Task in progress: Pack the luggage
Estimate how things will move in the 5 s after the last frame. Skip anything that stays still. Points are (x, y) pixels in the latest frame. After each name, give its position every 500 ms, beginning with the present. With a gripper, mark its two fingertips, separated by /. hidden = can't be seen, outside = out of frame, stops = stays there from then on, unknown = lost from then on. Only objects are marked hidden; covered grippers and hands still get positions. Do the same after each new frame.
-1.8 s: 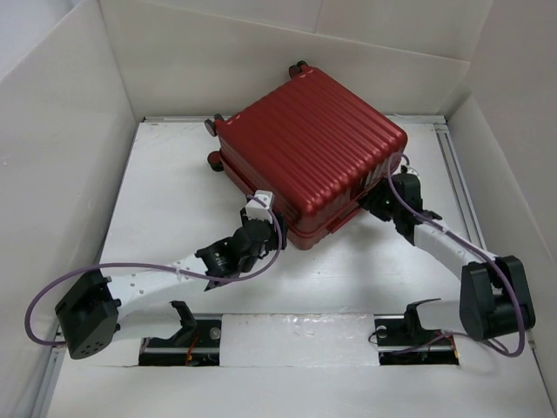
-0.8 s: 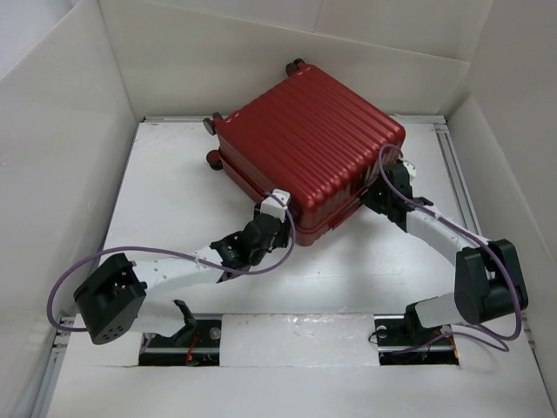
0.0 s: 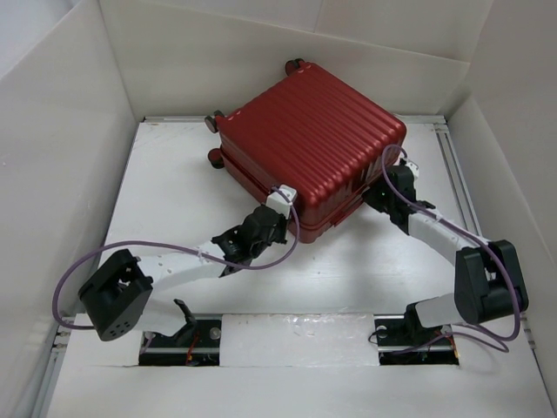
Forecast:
red suitcase: (308, 149) (306, 149) (305, 151) (307, 152) (307, 152) (307, 152) (308, 152) (300, 170) (296, 177) (293, 171) (292, 166)
robot's left gripper: (287, 217)/(289, 218) (260, 202)/(263, 202) (190, 153)/(191, 152) (177, 150)/(188, 133) (210, 134)/(214, 115) (219, 115)/(219, 104) (228, 121)/(225, 111) (213, 167)/(211, 155) (221, 213)/(229, 210) (239, 216)/(246, 214) (243, 208)/(250, 207)
robot's right gripper: (364, 196)/(367, 198) (366, 198)/(369, 200) (364, 200)/(368, 203) (373, 202)/(380, 206) (376, 201)/(399, 211) (370, 199)/(392, 207) (370, 195)/(392, 203) (377, 183)/(399, 193) (346, 141)/(365, 147) (333, 117)/(333, 117) (338, 225)/(338, 225)

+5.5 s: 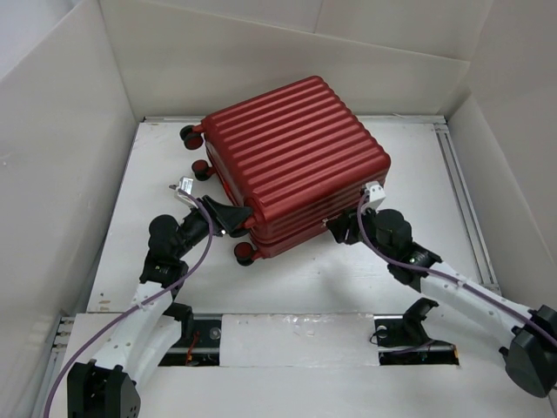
red suitcase: (292, 166) (292, 166) (292, 166) (292, 167) (292, 168) (292, 168) (292, 168) (292, 168) (293, 165) (297, 160) (279, 152)
robot's left gripper: (244, 208)/(251, 208) (244, 208)/(251, 208) (244, 208)/(251, 208) (244, 210)/(251, 209) (240, 205)/(245, 205) (218, 175)/(234, 170) (188, 155)/(202, 133) (193, 147)/(198, 124) (193, 134)/(194, 124) (206, 188)/(209, 181) (237, 214)/(245, 212)
robot's right gripper: (327, 221)/(337, 218) (317, 229)/(326, 224) (319, 224)/(324, 221) (297, 239)/(297, 239) (234, 257)/(246, 254) (285, 267)/(306, 263) (353, 202)/(379, 211) (353, 196)/(379, 201) (362, 192)/(372, 195) (362, 163)/(369, 166) (357, 156)/(375, 157)

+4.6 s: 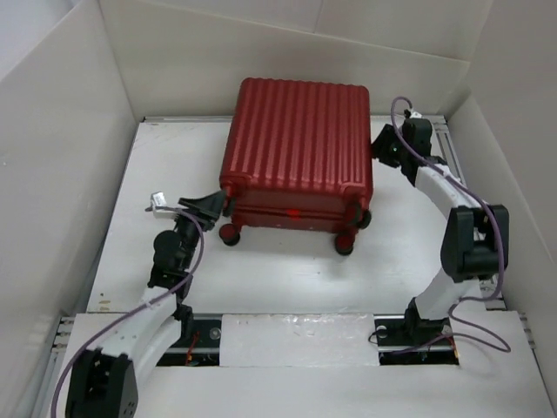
red suitcase: (298, 159) (273, 151) stops
robot's left gripper: (220, 196)/(225, 190) (238, 214)/(246, 212) stops
robot's right gripper: (362, 150)/(373, 154) (374, 173)/(382, 174) (355, 210)/(363, 210) (348, 202)/(355, 204) (354, 184)/(361, 185) (353, 179)/(358, 180) (353, 183)/(357, 183) (354, 173)/(358, 173) (353, 173)/(356, 173) (349, 179)/(353, 178) (347, 178)/(352, 176)

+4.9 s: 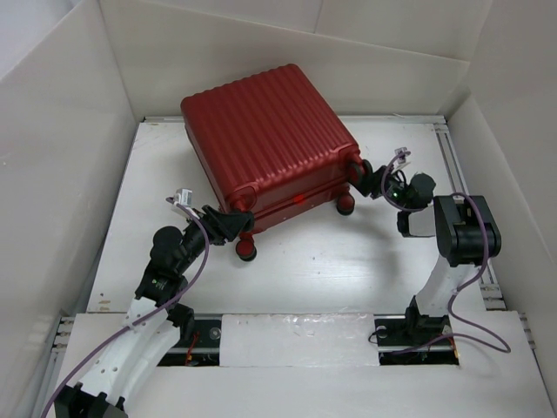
robot's left gripper: (238, 215)/(248, 214) (238, 215)/(248, 215) (238, 215)/(248, 214) (247, 214)/(256, 212) (254, 216)/(262, 214) (252, 215)/(259, 212) (258, 217)/(265, 216) (205, 204)/(225, 200) (218, 236)/(235, 228) (239, 240)/(250, 237) (253, 238)/(270, 243)
robot's right gripper: (348, 178)/(352, 177) (346, 174)/(346, 174) (344, 174)/(344, 174) (270, 218)/(270, 218) (234, 233)/(234, 233) (218, 234)/(224, 233) (258, 278)/(273, 271) (262, 213)/(291, 207) (243, 228)/(264, 216) (273, 221)/(287, 215) (275, 222)/(288, 215)

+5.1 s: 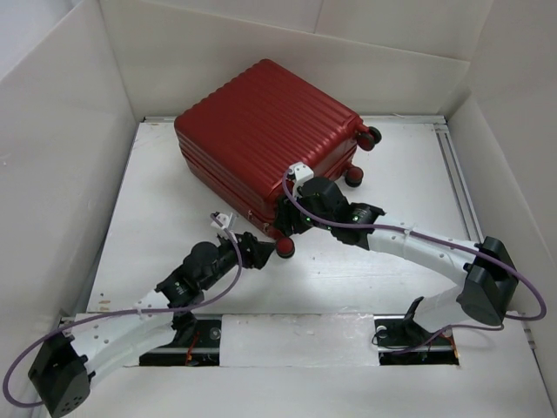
red suitcase: (271, 145) (271, 145) (272, 145) (265, 142) (257, 138) (257, 138) (257, 138) (266, 142) stops
robot's left gripper: (256, 237)/(274, 243) (259, 221)/(270, 223) (267, 220)/(271, 221) (252, 220)/(255, 219) (210, 211)/(212, 210) (210, 217)/(213, 216) (198, 220)/(213, 211) (214, 223)/(227, 218) (255, 236)/(270, 241) (245, 219)/(259, 219) (256, 215)/(258, 216)
robot's right gripper: (275, 222)/(288, 215) (274, 223)/(287, 216) (276, 222)/(289, 215) (278, 225)/(290, 218) (278, 227)/(295, 218) (220, 212)/(244, 198) (203, 201)/(224, 193) (253, 211)/(268, 206) (265, 214)/(280, 208) stops

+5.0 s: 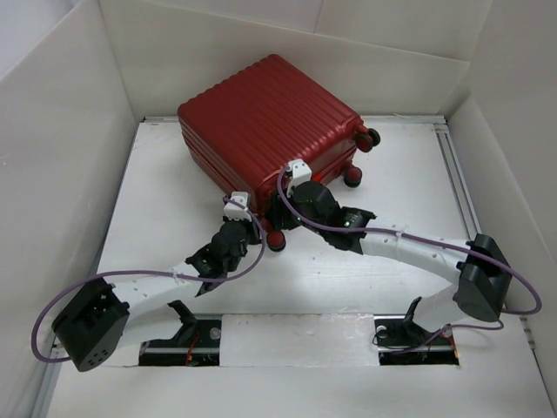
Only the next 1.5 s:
robot's left gripper: (256, 215)/(258, 216) (245, 210)/(247, 210) (225, 206)/(231, 203) (198, 193)/(219, 182)
robot's right gripper: (266, 215)/(280, 209) (271, 218)/(285, 212) (276, 219)/(289, 214) (285, 229)/(311, 217)

